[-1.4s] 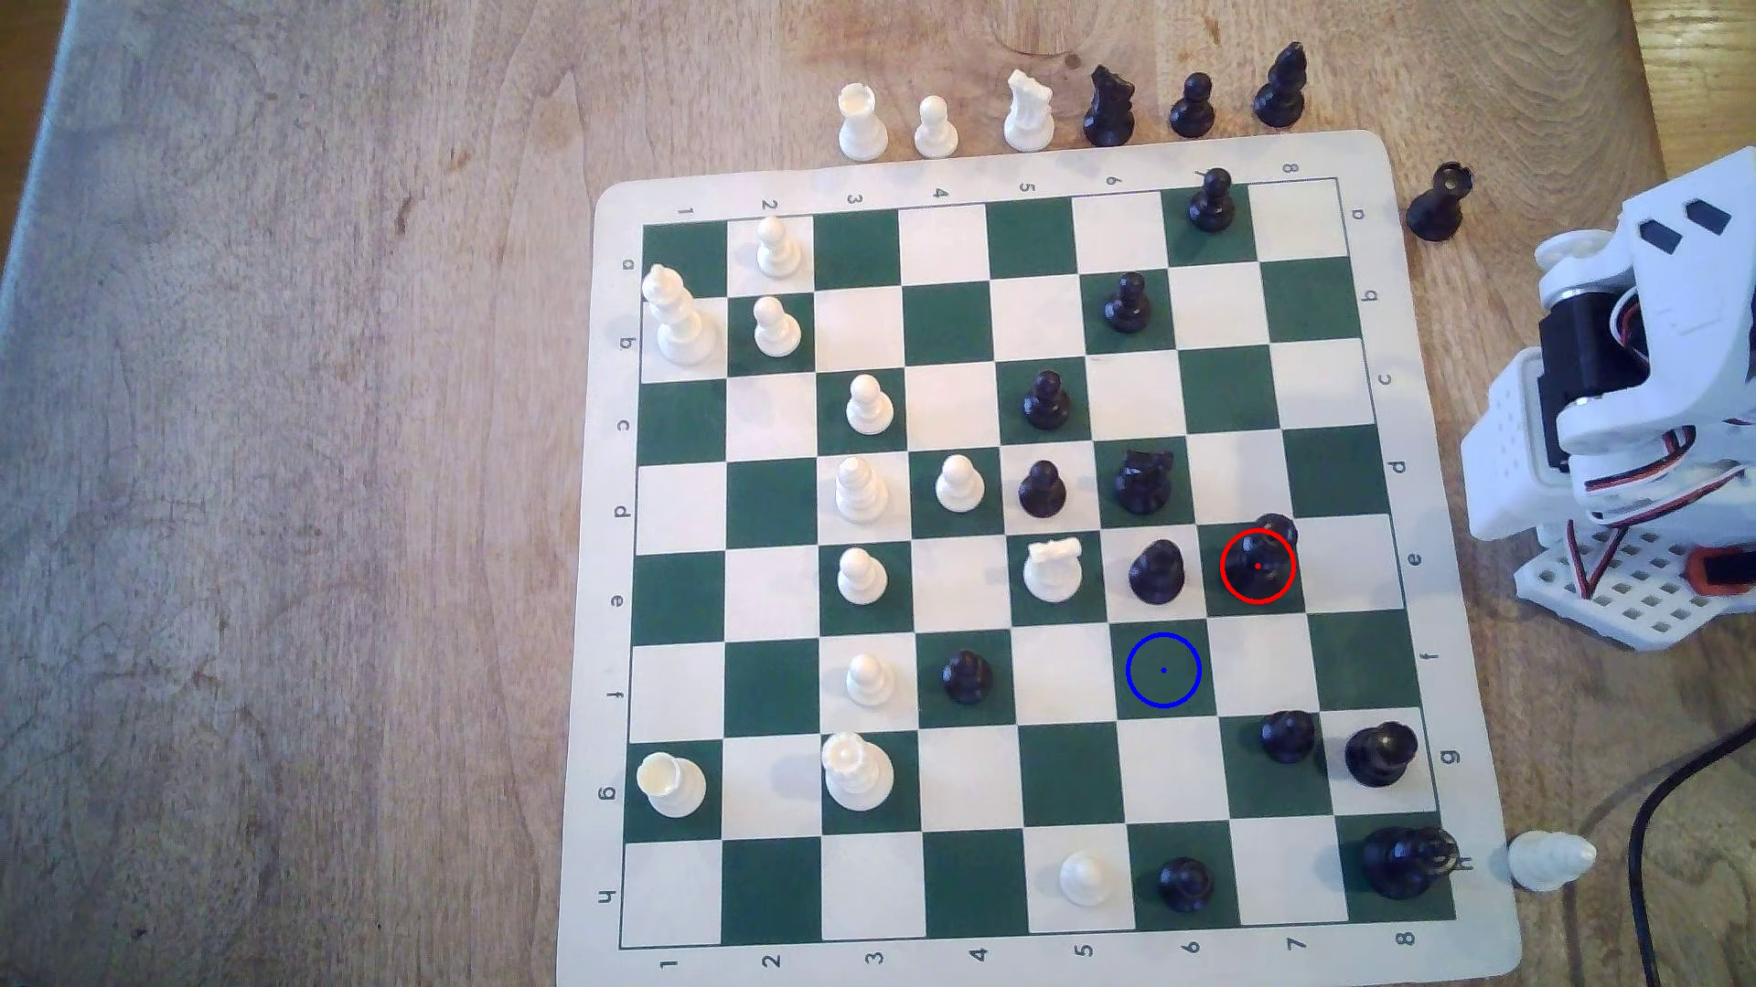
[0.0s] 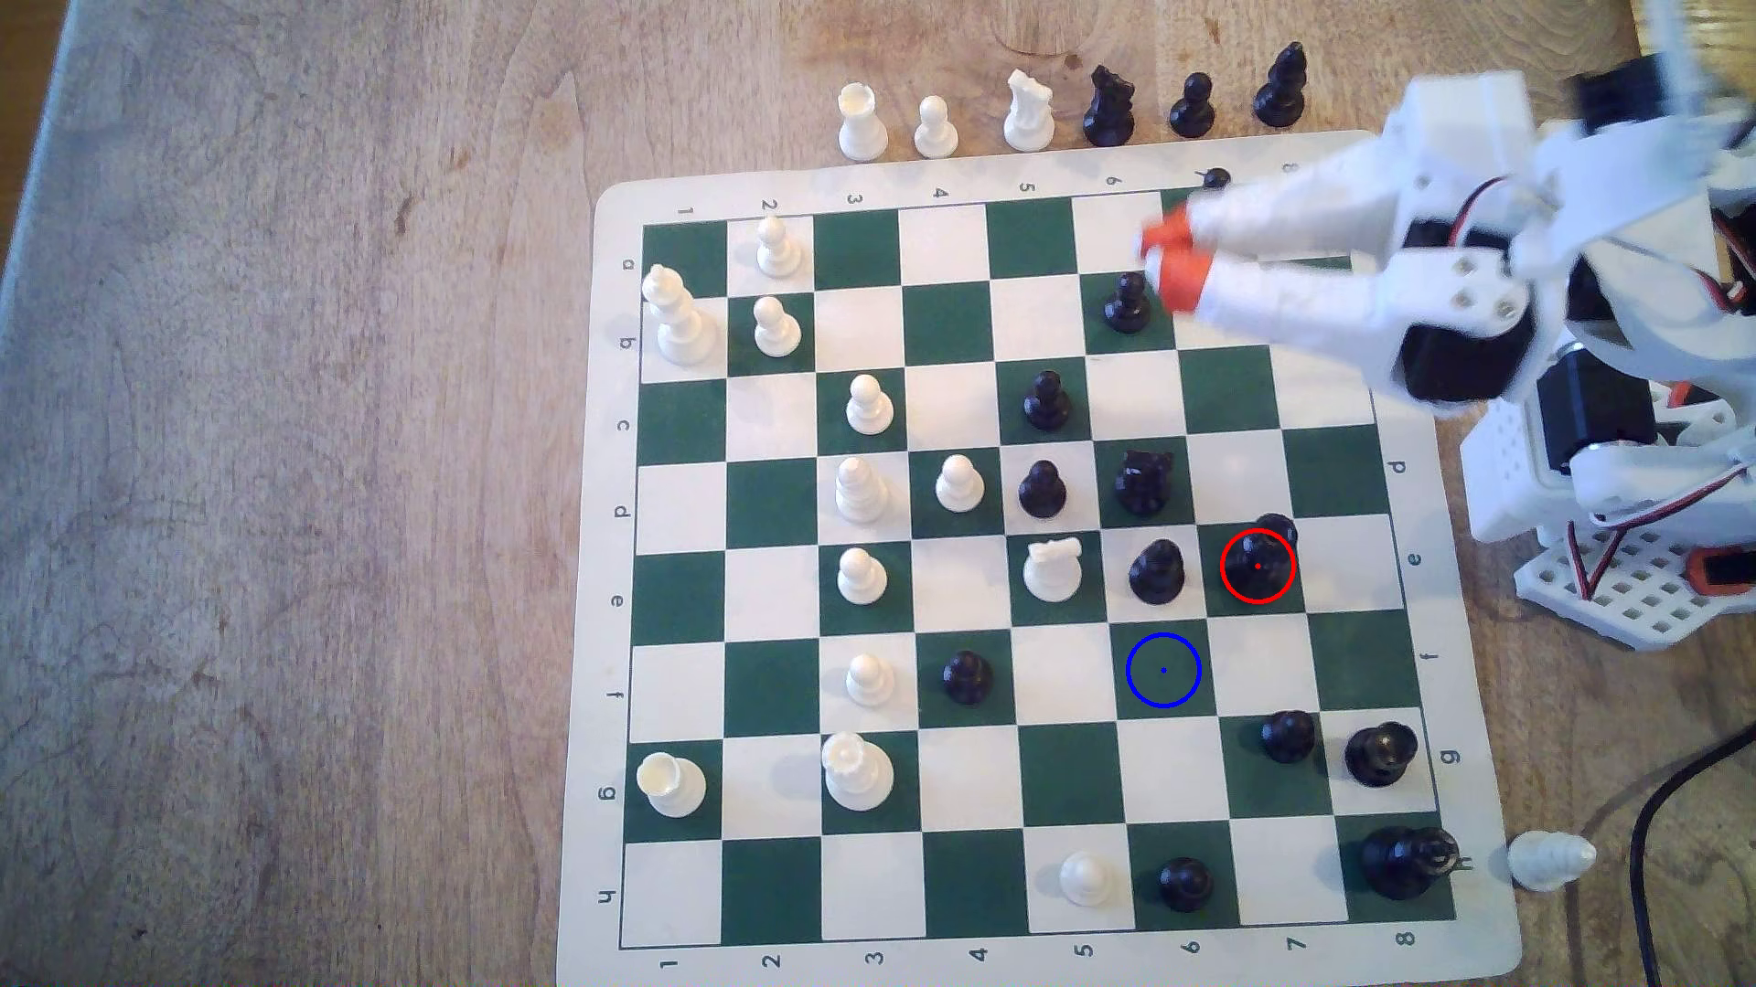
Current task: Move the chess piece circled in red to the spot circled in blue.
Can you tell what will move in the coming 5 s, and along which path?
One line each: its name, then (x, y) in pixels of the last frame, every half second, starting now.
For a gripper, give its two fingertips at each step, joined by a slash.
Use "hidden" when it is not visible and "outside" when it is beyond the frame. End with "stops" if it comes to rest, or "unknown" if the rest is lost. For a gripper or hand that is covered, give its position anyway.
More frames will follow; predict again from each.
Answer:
black chess queen: (1259, 557) (1259, 557) (1259, 557) (1259, 557) (1259, 557) (1259, 557) (1254, 557) (1259, 548) (1229, 581) hidden hidden
gripper: (1125, 337)/(1125, 337) (1255, 484)/(1239, 432) (1340, 526)/(1321, 486) (1314, 543)/(1294, 504) (1286, 564)/(1267, 526) (1285, 561)/(1266, 524) (1267, 567)/(1252, 538) (1284, 555)/(1274, 534) (1246, 597)/(1233, 576) (1201, 670)/(1187, 651) (1183, 687)/(1169, 668)

